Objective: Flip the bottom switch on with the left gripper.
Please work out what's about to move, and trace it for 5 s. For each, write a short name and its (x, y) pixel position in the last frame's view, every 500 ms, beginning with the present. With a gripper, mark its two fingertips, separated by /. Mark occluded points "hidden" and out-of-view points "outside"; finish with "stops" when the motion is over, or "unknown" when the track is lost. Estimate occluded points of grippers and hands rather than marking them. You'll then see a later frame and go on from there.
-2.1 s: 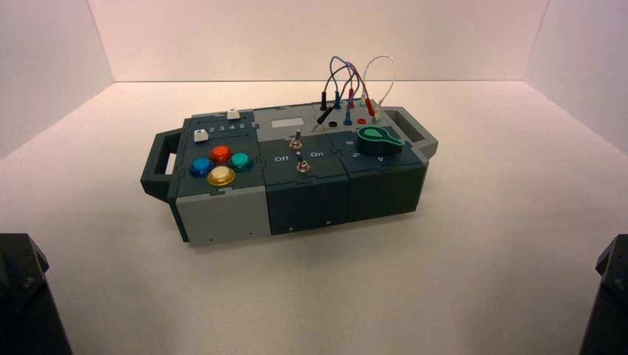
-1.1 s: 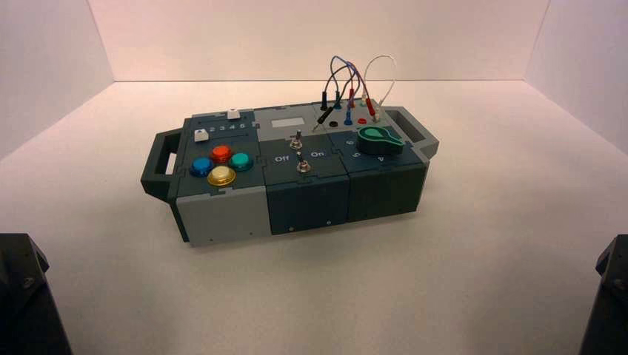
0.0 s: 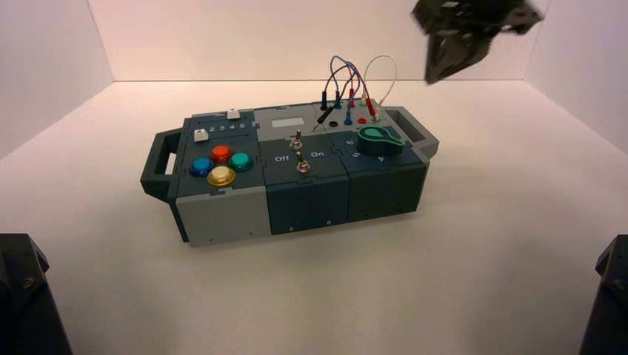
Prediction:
left gripper: outside (177, 19)/(182, 13) (200, 53)/(207, 47) (210, 57)/(217, 52) (220, 62)/(227, 57) (237, 74)/(244, 69) (268, 99)/(275, 94) (266, 96)/(272, 93) (259, 115)/(265, 113) (265, 128)/(270, 126) (280, 147)/(285, 145)
right gripper: (426, 81)/(430, 83) (399, 103)/(403, 105) (399, 123)/(403, 124) stops

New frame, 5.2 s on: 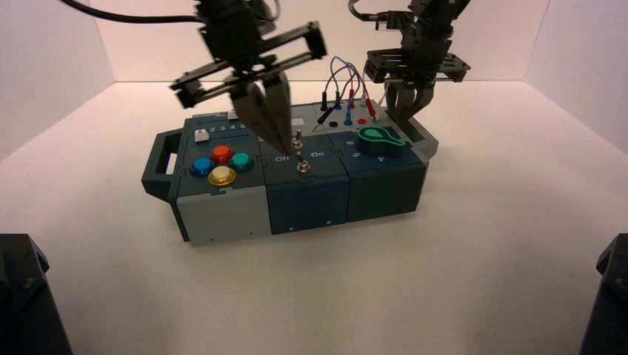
left gripper: (286, 155)/(290, 153) (289, 160)/(294, 158) (284, 152)/(289, 151) (283, 152)/(288, 151) (287, 155)/(291, 154) (292, 157)/(297, 156) (293, 159)/(298, 158) (288, 159)/(293, 158) (289, 158)/(293, 157) (290, 161)/(295, 160) (320, 153)/(325, 152)

